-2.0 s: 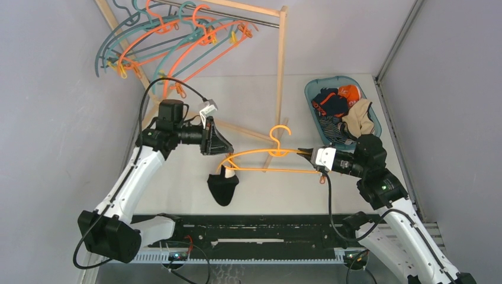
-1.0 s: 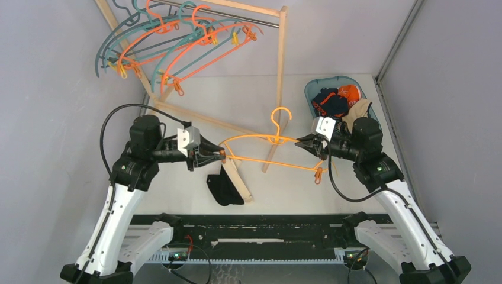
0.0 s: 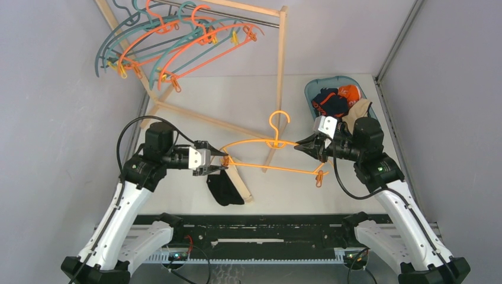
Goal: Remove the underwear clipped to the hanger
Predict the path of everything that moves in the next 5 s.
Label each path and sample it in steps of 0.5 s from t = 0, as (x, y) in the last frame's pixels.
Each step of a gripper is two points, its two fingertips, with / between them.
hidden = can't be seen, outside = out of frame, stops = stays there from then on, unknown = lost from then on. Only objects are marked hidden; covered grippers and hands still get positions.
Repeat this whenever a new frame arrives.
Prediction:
yellow-orange plastic hanger: (272, 151) (270, 155) (268, 162) (267, 163) (258, 158) (234, 144) (212, 129) (215, 82) (224, 57) (229, 48) (230, 49)
orange clothespin: (226, 162) (228, 173) (227, 183) (228, 183) (218, 181) (195, 171) (173, 161) (185, 120) (199, 100) (205, 93) (208, 94)
robot's left gripper: (228, 157)/(228, 167) (225, 149)/(225, 179) (234, 153)/(236, 167) (237, 165)/(237, 167) (232, 164)/(232, 164) (213, 158)/(213, 158) (179, 139)/(179, 139) (186, 97)/(186, 97) (197, 78)/(197, 78) (202, 71)/(202, 71) (212, 72)/(212, 72)
robot's right gripper: (295, 145)/(295, 143) (294, 149)/(294, 147) (291, 154)/(291, 152) (292, 155)/(292, 153) (291, 157)/(294, 144) (295, 156)/(303, 133) stops

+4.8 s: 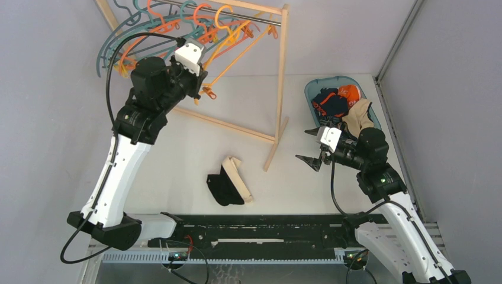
black underwear with beige waistband: (229, 184) (229, 184) (229, 184) (229, 184) (229, 184) (229, 184) (229, 184) (232, 180) (236, 176) (240, 171) (262, 170)
orange clothespin: (209, 93) (207, 96) (206, 99) (204, 94) (197, 88) (189, 86) (196, 91) (201, 94) (206, 95) stops
robot's left gripper: (206, 71)/(206, 71) (212, 72)/(212, 72) (195, 67)/(212, 77) (174, 73)/(201, 88) (182, 117)/(204, 138) (210, 159)/(216, 183) (223, 177)/(223, 196) (225, 190)/(225, 193) (226, 177)/(226, 177) (235, 155)/(235, 155) (261, 153)/(261, 153)
robot's right gripper: (296, 154)/(305, 131) (296, 154)/(304, 131) (296, 154)/(304, 132) (295, 154)/(303, 131) (296, 150)/(308, 125) (297, 145)/(311, 122) (297, 145)/(312, 122) (297, 145)/(311, 122) (296, 147)/(309, 124) (289, 161)/(297, 134) (280, 173)/(281, 145)

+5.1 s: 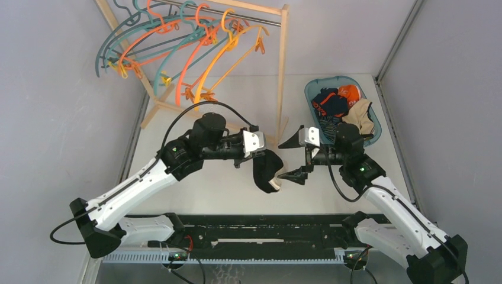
black underwear with beige waistband: (268, 170) (280, 161) (303, 139) (326, 120) (351, 121) (355, 126) stops
robot's left gripper: (265, 153)/(265, 153) (273, 154)/(273, 154) (265, 136)/(270, 158) (234, 114)/(249, 143) (210, 108)/(230, 134) (195, 104)/(218, 129) (178, 101)/(205, 120) (152, 98)/(183, 108) (140, 110)/(171, 113) (154, 130)/(179, 132) (150, 129)/(177, 131)
robot's right gripper: (277, 175)/(278, 148) (274, 170)/(273, 161) (289, 149)/(289, 149) (331, 113)/(332, 113) (355, 114)/(356, 113) (345, 131)/(349, 130) (339, 132)/(358, 124) (337, 122)/(358, 110) (322, 129)/(345, 118) (332, 134)/(357, 127) (342, 132)/(370, 127)

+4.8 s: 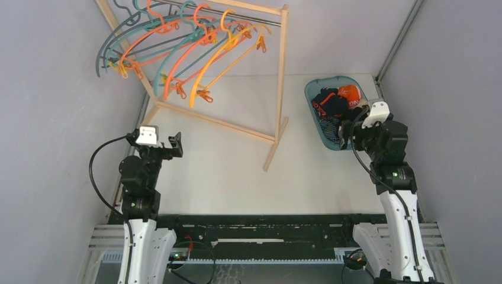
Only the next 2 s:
robot's right gripper: (340, 131)/(367, 127) (343, 133)/(372, 127) (348, 138)/(379, 133) stops

